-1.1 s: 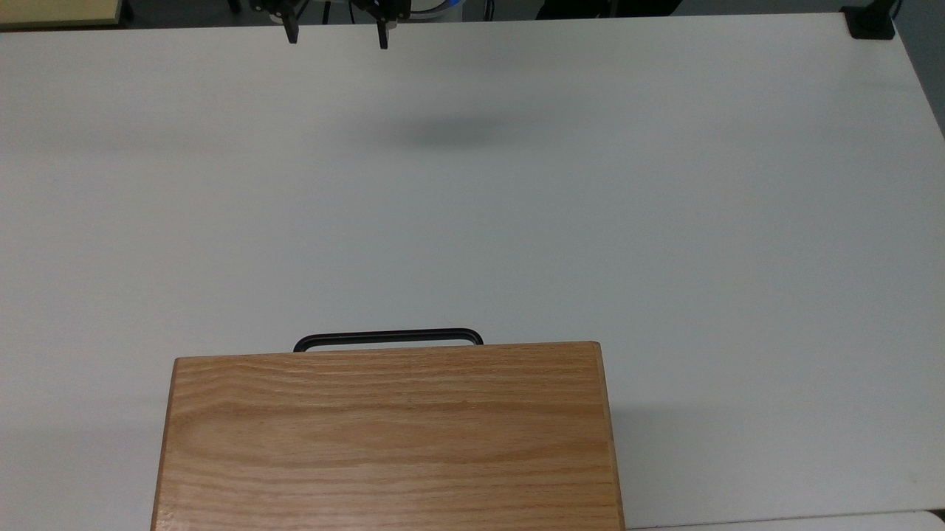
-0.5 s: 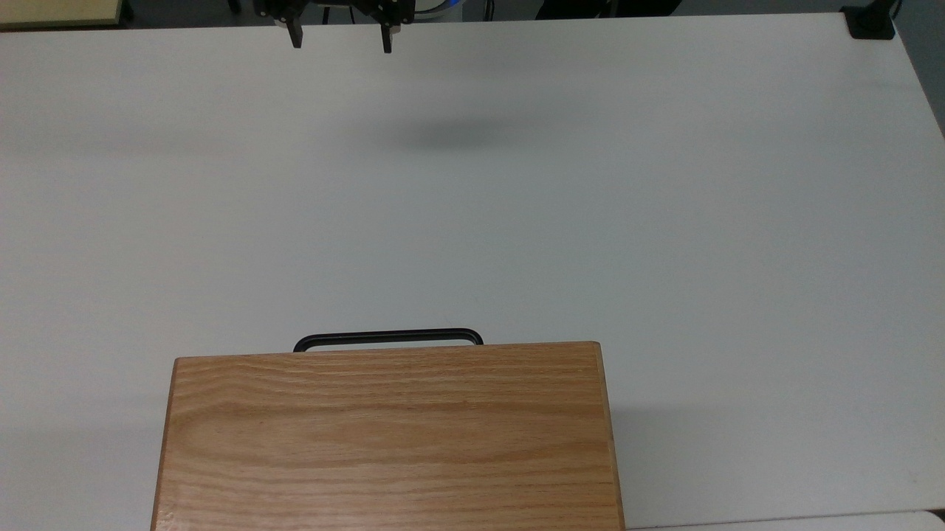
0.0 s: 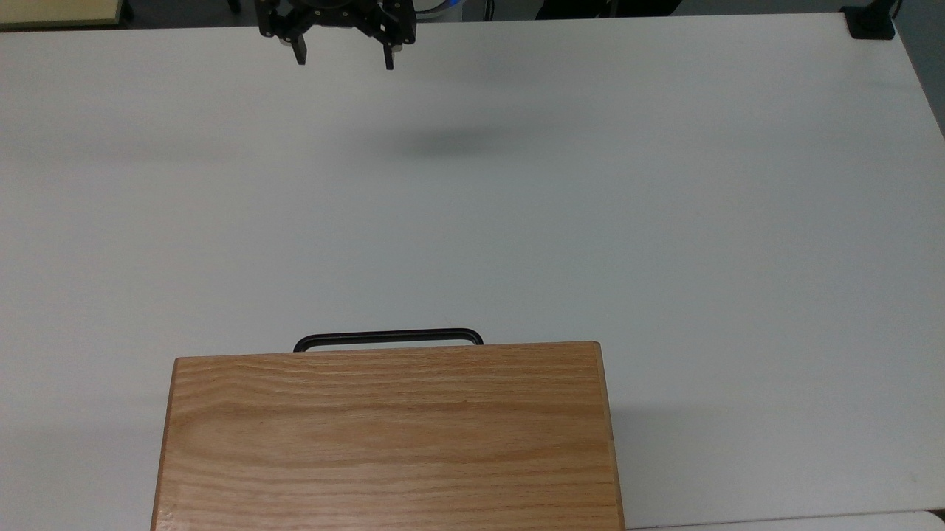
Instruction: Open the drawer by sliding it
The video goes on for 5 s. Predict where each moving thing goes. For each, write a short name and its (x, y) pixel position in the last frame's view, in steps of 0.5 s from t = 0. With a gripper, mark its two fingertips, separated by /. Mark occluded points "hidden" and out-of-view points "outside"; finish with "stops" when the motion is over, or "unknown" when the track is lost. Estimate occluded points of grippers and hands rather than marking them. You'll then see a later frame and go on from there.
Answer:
wooden drawer with black handle: (394, 463) (394, 463) (394, 463) (394, 463) (394, 463) (394, 463) (394, 463) (394, 455) (393, 397) (391, 287) (391, 279)
gripper: (310, 60)/(388, 64) (297, 52)/(376, 63) (299, 46)/(368, 77) (310, 100)/(348, 151) (380, 204)/(385, 252) (392, 292)/(388, 321) (389, 337)/(387, 347) (388, 340)/(387, 346) (389, 274)/(387, 279) (387, 158)/(386, 163) (375, 128)/(372, 132)

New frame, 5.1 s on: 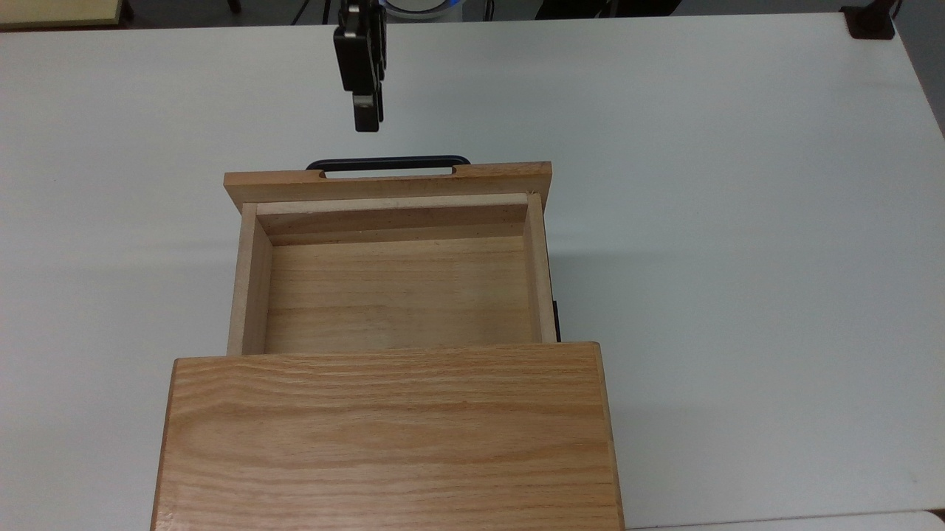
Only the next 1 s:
gripper: (373, 121)/(368, 129) (367, 41)/(373, 80) outside/(447, 24)

